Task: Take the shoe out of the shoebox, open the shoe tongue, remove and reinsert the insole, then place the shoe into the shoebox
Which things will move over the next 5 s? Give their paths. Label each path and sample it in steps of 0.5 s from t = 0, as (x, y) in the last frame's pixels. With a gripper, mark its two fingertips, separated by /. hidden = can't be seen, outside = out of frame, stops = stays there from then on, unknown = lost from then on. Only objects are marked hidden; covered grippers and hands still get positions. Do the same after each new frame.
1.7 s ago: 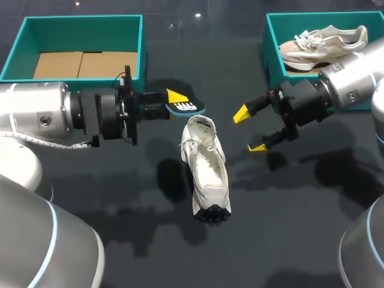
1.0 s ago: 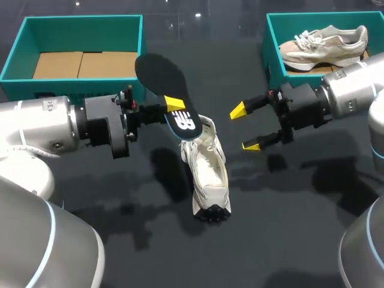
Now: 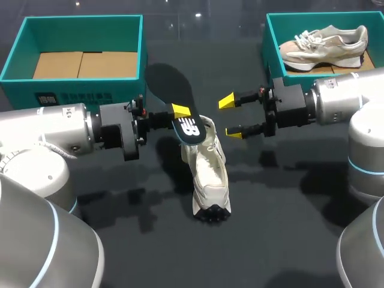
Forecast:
black and blue insole: (176, 103) (184, 109) (191, 115) (199, 115) (205, 114) (207, 115) (209, 120) (211, 122) stops
robot's left gripper: (189, 114)/(189, 116) (197, 132)/(197, 134) (201, 133)/(201, 134) (212, 128)/(212, 129) (219, 129)/(219, 130) (220, 132)/(219, 133) (201, 109)/(198, 125) (180, 94)/(169, 118) (187, 71)/(167, 96) (197, 46)/(170, 71) (214, 42)/(183, 66)
robot's right gripper: (219, 107)/(225, 131) (215, 103)/(221, 125) (212, 101)/(217, 123) (204, 106)/(208, 123) (204, 111)/(206, 120) (204, 118)/(204, 119) (207, 122)/(207, 123) (207, 125)/(207, 126) stops

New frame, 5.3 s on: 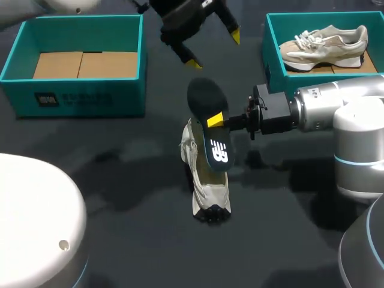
robot's left gripper: (236, 44)/(202, 65) (247, 49)/(209, 60) (243, 55)/(204, 60) (224, 60)/(188, 73) (210, 58)/(180, 80) (195, 73)/(172, 96) (187, 83)/(173, 109) (183, 90)/(175, 117) (191, 93)/(185, 120) (197, 102)/(195, 117) (206, 108)/(204, 117)
robot's right gripper: (207, 125)/(207, 126) (207, 125)/(207, 126) (207, 125)/(207, 126) (207, 125)/(207, 126) (207, 125)/(208, 126) (207, 125)/(207, 126) (207, 125)/(207, 126) (207, 123)/(207, 125) (206, 126)/(206, 127) (201, 125)/(201, 127) (196, 127)/(196, 129)

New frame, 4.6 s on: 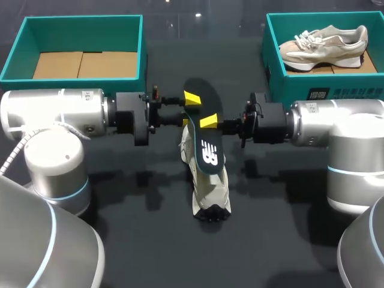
black and blue insole: (205, 125) (204, 125) (203, 125) (199, 129) (192, 136) (190, 142) (193, 155) (197, 167) (201, 177) (207, 186) (210, 181)
robot's left gripper: (199, 103)/(197, 116) (207, 109)/(205, 117) (206, 113)/(206, 114) (203, 114)/(203, 115) (199, 128)/(198, 130) (200, 135)/(199, 137) (199, 138)/(199, 140) (208, 164)/(207, 166) (202, 179)/(202, 181) (209, 180)/(208, 182) (213, 178)/(212, 181)
robot's right gripper: (200, 125)/(200, 127) (196, 127)/(195, 128) (196, 126)/(196, 127) (213, 120)/(214, 133) (227, 130)/(229, 141) (232, 141)/(236, 140) (236, 153)/(240, 142) (247, 181)/(246, 158) (251, 187)/(248, 162) (252, 202)/(246, 174) (241, 197)/(238, 169)

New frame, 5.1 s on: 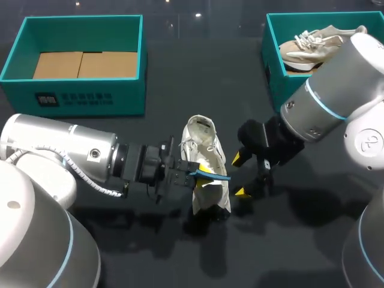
black and blue insole: (211, 179) (211, 181) (212, 181) (214, 180) (217, 178) (216, 175) (212, 171) (210, 169) stops
robot's left gripper: (213, 179)/(213, 181) (214, 181)/(213, 183) (215, 184)/(214, 186) (221, 183)/(220, 186) (226, 178)/(226, 180) (223, 176)/(223, 178) (218, 173)/(218, 176) (215, 172)/(215, 174) (212, 172)/(212, 174) (213, 173)/(213, 175) (217, 165)/(219, 179)

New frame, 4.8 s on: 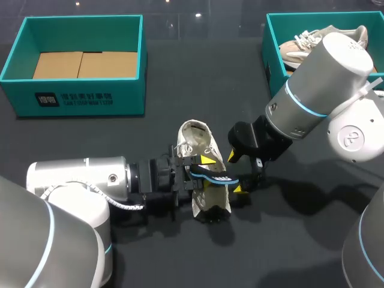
robot's left gripper: (215, 166)/(216, 178) (219, 169)/(220, 180) (216, 176)/(217, 178) (213, 172)/(214, 174) (217, 166)/(219, 177) (218, 174)/(218, 176) (210, 171)/(210, 173) (215, 167)/(216, 177) (213, 175)/(213, 177) (213, 171)/(213, 172) (216, 172)/(215, 178)

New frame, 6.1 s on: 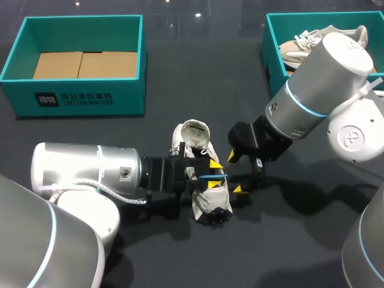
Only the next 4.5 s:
robot's left gripper: (220, 171)/(219, 180) (213, 176)/(213, 178) (215, 176)/(214, 178) (214, 166)/(212, 182) (207, 168)/(203, 183) (196, 173)/(190, 187) (181, 168)/(172, 180) (161, 155)/(161, 155) (169, 154)/(169, 154) (188, 161)/(188, 161)
robot's right gripper: (237, 193)/(231, 166) (237, 193)/(231, 166) (237, 193)/(231, 166) (237, 193)/(231, 166) (237, 193)/(231, 166) (260, 188)/(255, 160) (279, 183)/(272, 155) (293, 184)/(290, 156) (296, 186)/(293, 157) (296, 185)/(293, 156)

